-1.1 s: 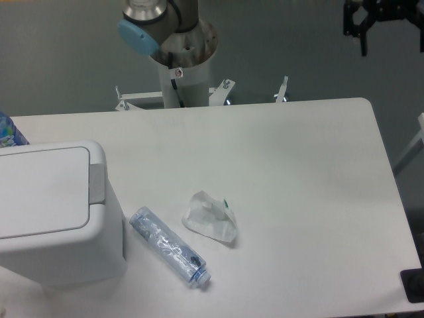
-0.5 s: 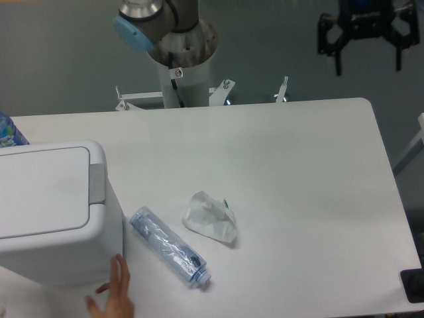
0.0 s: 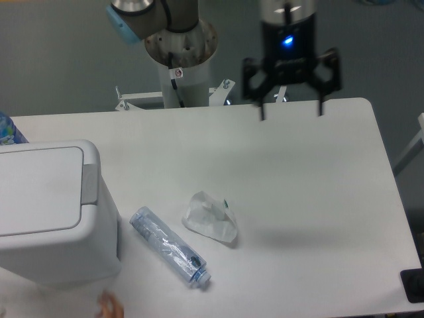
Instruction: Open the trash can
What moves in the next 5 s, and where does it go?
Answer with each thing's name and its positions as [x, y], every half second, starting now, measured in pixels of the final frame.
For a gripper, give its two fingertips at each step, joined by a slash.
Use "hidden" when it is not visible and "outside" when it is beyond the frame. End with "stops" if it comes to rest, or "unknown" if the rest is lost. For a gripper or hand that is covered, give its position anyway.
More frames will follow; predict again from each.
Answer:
gripper: [315, 117]/[263, 121] [241, 146]/[189, 153] [194, 172]/[141, 178] [171, 180]/[117, 184] [153, 186]/[100, 188] [150, 190]/[98, 192] [150, 191]/[98, 193] [151, 192]/[99, 194] [151, 193]/[99, 195] [179, 181]/[122, 186] [229, 175]/[174, 179]

